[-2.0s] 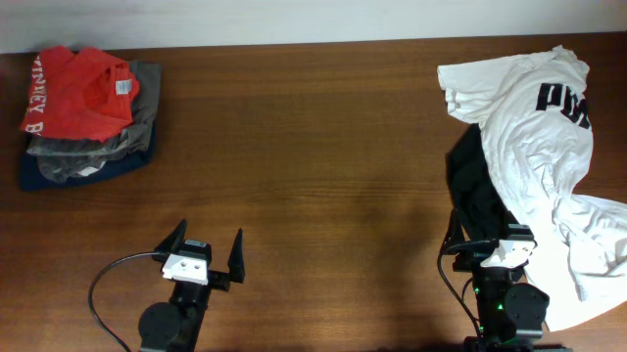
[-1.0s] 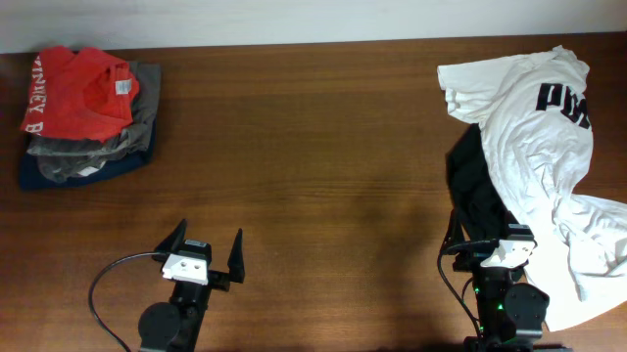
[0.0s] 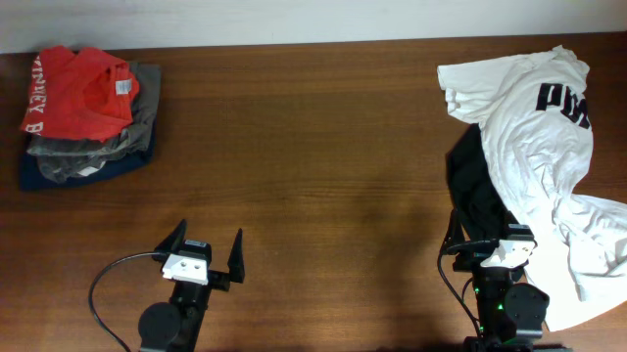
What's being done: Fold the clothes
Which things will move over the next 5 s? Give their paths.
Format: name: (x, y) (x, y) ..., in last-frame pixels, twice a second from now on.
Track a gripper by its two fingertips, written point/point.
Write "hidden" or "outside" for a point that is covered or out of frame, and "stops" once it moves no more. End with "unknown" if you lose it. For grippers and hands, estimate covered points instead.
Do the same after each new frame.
robot's left gripper: (186, 221)/(238, 229) (182, 213)/(237, 223) (177, 190)/(235, 202) (226, 118)/(273, 136) (276, 97)/(315, 119) (312, 71)/(351, 99) (366, 76)/(400, 101) (371, 54)/(409, 83) (372, 60)/(410, 88) (372, 62)/(410, 91) (379, 71)/(416, 99)
robot's right gripper: (456, 210)/(507, 213) (459, 203)/(513, 204) (482, 181)/(544, 181) (473, 146)/(531, 149) (462, 160)/(509, 169) (476, 157)/(519, 172) (494, 165)/(538, 184) (574, 200)/(608, 245) (550, 236)/(569, 277) (532, 260)/(545, 290) (542, 272)/(552, 304)

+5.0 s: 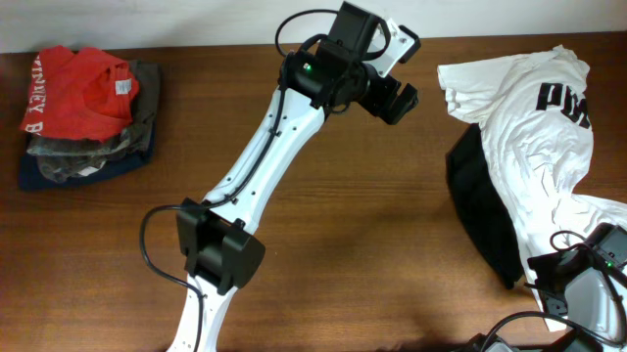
white t-shirt with black print: (542, 173) (542, 173) (542, 171) (542, 163) (544, 132) (502, 129) (364, 136) (303, 161) (358, 173) (378, 170) (381, 164)
robot's left gripper: (379, 71)/(416, 99) (377, 76)/(414, 104) (376, 76)/(413, 103) (369, 70)/(406, 98) (334, 41)/(373, 64) (244, 14)/(291, 29) (142, 18)/(192, 21) (113, 23)/(160, 21) (136, 27)/(177, 27) (220, 56)/(252, 74) (313, 101)/(337, 123)
robot's right gripper: (542, 272)/(552, 304) (542, 274)/(552, 305) (549, 289)/(549, 289) (547, 242)/(547, 243) (584, 112)/(585, 112) (474, 15)/(474, 15) (298, 12)/(298, 11) (266, 44)/(266, 44) (490, 14)/(491, 14) (481, 38)/(481, 38) (525, 37)/(525, 37)

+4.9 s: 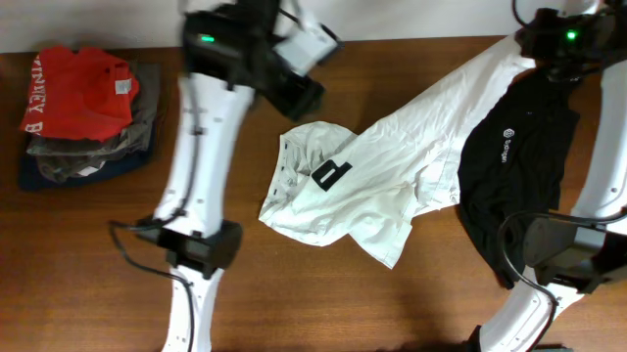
white t-shirt with black print: (381, 164) (382, 164) (383, 164) (383, 163) (383, 163) (385, 151) (378, 133) (341, 122) (299, 165) (287, 221) (329, 175)
robot's left gripper: (297, 83)/(321, 106) (362, 173)/(382, 197) (392, 197)/(412, 218) (394, 216)/(413, 231) (398, 217)/(414, 230) (372, 188)/(372, 188) (275, 82)/(275, 82) (147, 40)/(147, 40) outside (30, 95)/(30, 95) (124, 55)/(124, 55)
robot's right gripper: (519, 36)/(520, 37) (524, 40)/(524, 40) (522, 41)/(523, 41) (524, 42)/(525, 42) (524, 42)/(525, 42) (522, 45)/(523, 45) (535, 39)/(535, 39) (570, 46)/(571, 46) outside outside (549, 97)/(550, 97)

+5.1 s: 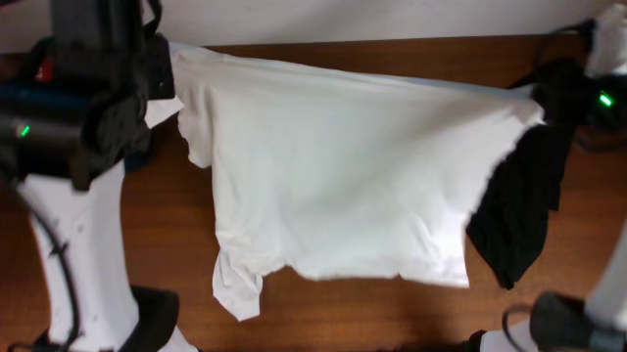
white t-shirt with black print: (338, 166) (321, 152) (320, 154) (315, 158) stops
robot's left gripper: (130, 53)/(130, 53) (180, 27)/(180, 27) (212, 28)/(225, 28) (183, 43)/(228, 42) (133, 27)/(199, 27) (125, 86)/(194, 78) (154, 156)/(212, 147) (190, 220)/(236, 212) (203, 254)/(247, 246) (227, 294)/(260, 287) (231, 297)/(258, 290)
robot's right gripper: (529, 89)/(530, 89) (464, 60)/(464, 60) (440, 52)/(447, 51) (426, 57)/(464, 59) (465, 54)/(517, 54) (492, 109)/(556, 114) (476, 175)/(530, 184) (448, 201)/(485, 209) (431, 219)/(463, 227) (421, 219)/(450, 226) (426, 222)/(456, 229)

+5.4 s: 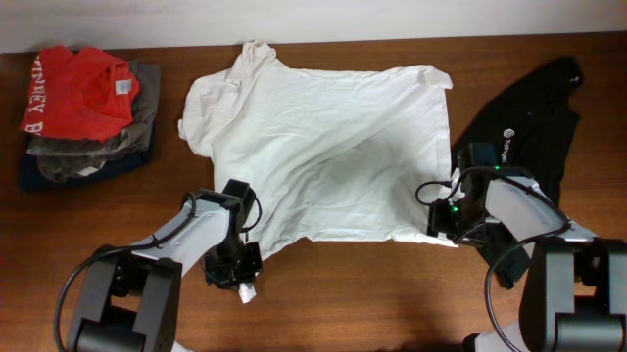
white t-shirt with black print: (315, 158) (315, 156) (315, 142) (315, 124) (315, 117) (314, 130) (312, 142) (313, 150) (313, 154) stops
robot's left gripper: (241, 290)/(249, 288) (239, 278)/(241, 277) (208, 218)/(210, 217) (174, 143)/(176, 143) (152, 72)/(154, 72) (151, 126)/(153, 126) (150, 153)/(152, 153) (169, 167)/(171, 167) (171, 169)/(173, 169) (178, 171)/(180, 170) (182, 170)/(184, 170)
robot's right gripper: (429, 234)/(456, 240) (443, 242)/(443, 243) (455, 207)/(455, 207) (483, 162)/(483, 162) (509, 145)/(510, 145) (511, 163)/(511, 163) (510, 175)/(510, 175) (497, 184)/(498, 184) (486, 179)/(486, 180) (485, 168)/(485, 168) (471, 167)/(471, 167)

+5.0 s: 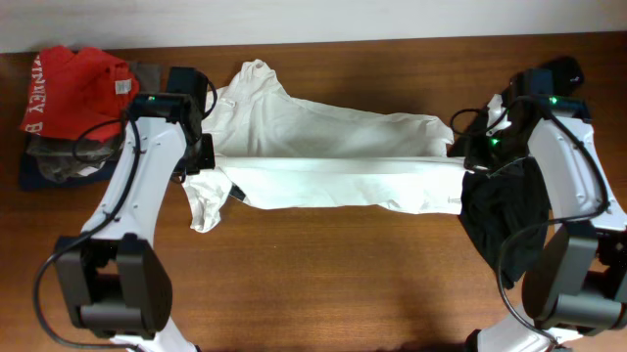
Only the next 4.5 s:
robot's left gripper: (182, 170)/(184, 170) (189, 162)/(190, 162) (190, 161)/(191, 160) (193, 168)/(195, 168) (176, 174)/(206, 172) (163, 184)/(201, 182) (192, 204)/(226, 201) (199, 230)/(221, 228) (183, 216)/(183, 216) (142, 170)/(143, 170)
robot's right gripper: (471, 167)/(471, 167) (462, 163)/(462, 163) (450, 171)/(450, 171) (447, 186)/(448, 186) (434, 189)/(462, 194) (436, 172)/(468, 178) (436, 168)/(468, 174) stops

